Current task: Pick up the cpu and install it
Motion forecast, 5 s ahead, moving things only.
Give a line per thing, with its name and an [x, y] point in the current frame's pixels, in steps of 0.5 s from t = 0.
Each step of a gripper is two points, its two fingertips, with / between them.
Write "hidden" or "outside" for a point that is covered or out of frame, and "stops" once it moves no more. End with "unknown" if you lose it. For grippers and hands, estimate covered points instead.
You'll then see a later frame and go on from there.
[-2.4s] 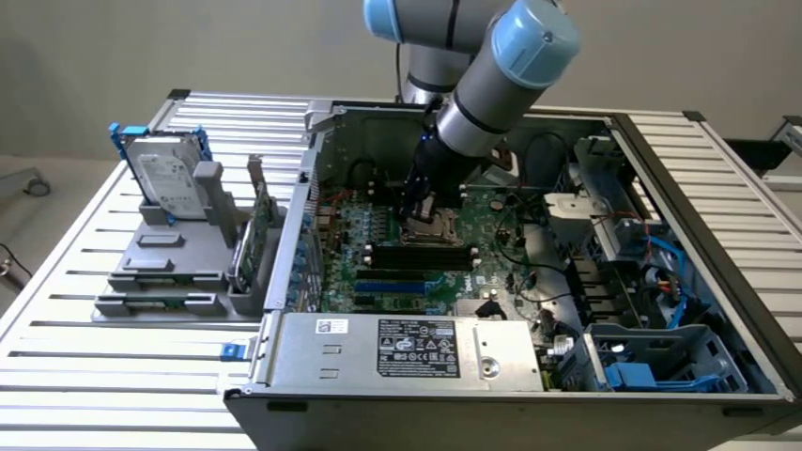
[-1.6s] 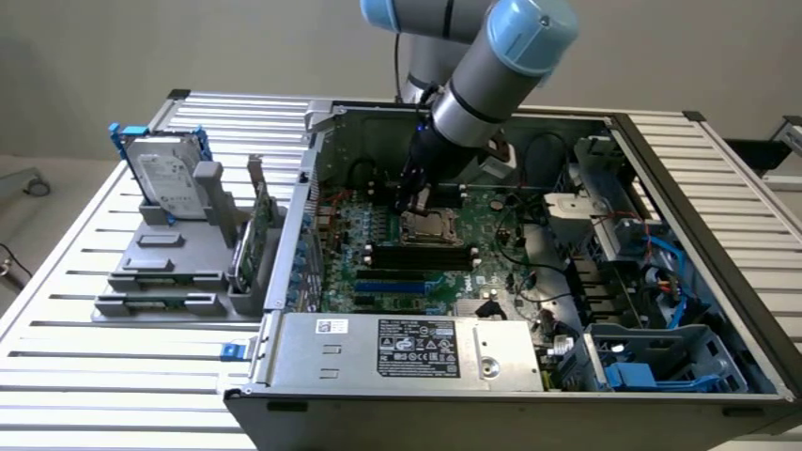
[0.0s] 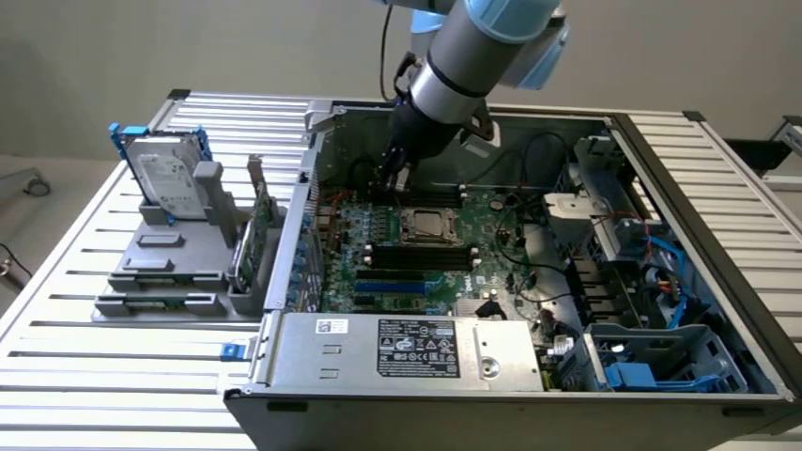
gripper: [378, 193]/[378, 193] [372, 188]/[372, 188] [372, 188]/[372, 188] [372, 188]/[372, 188] [371, 188]/[371, 188] [366, 188]/[366, 188] [365, 187]/[365, 187] [366, 186]/[366, 186] [367, 185]/[367, 184] [368, 181]/[368, 181] [371, 179]/[371, 178]

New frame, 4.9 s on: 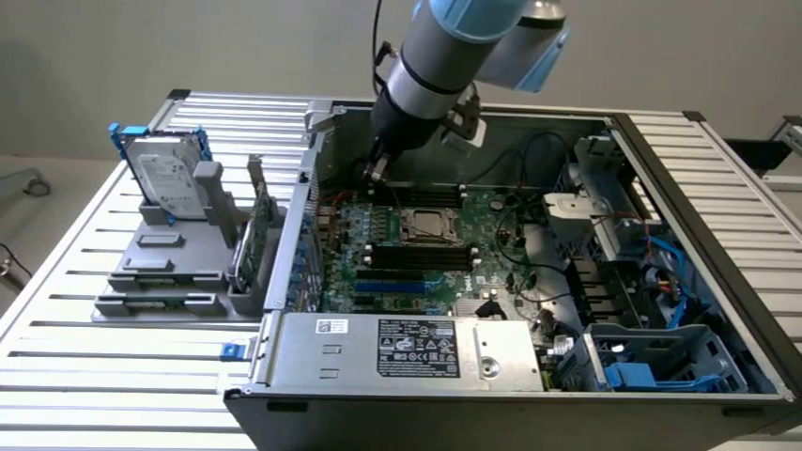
gripper: [370, 179]/[370, 178] [373, 179]/[373, 179] [376, 179]/[376, 179] [379, 180]/[379, 179] [381, 180]/[382, 179] [384, 179]/[384, 179] [387, 178]/[387, 178] [389, 178]/[389, 178] [391, 178]/[391, 177] stops

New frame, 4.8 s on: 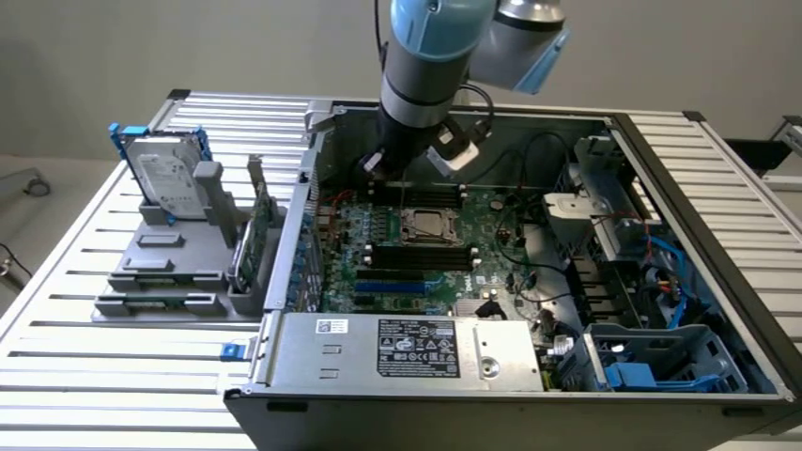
gripper: [395, 174]/[395, 174] [397, 174]/[397, 174] [400, 176]/[400, 175] [400, 176]/[400, 175] [400, 176]/[400, 175] [400, 176]/[400, 175] [399, 179]/[400, 179] [399, 184]/[399, 184] [400, 189]/[400, 189] stops

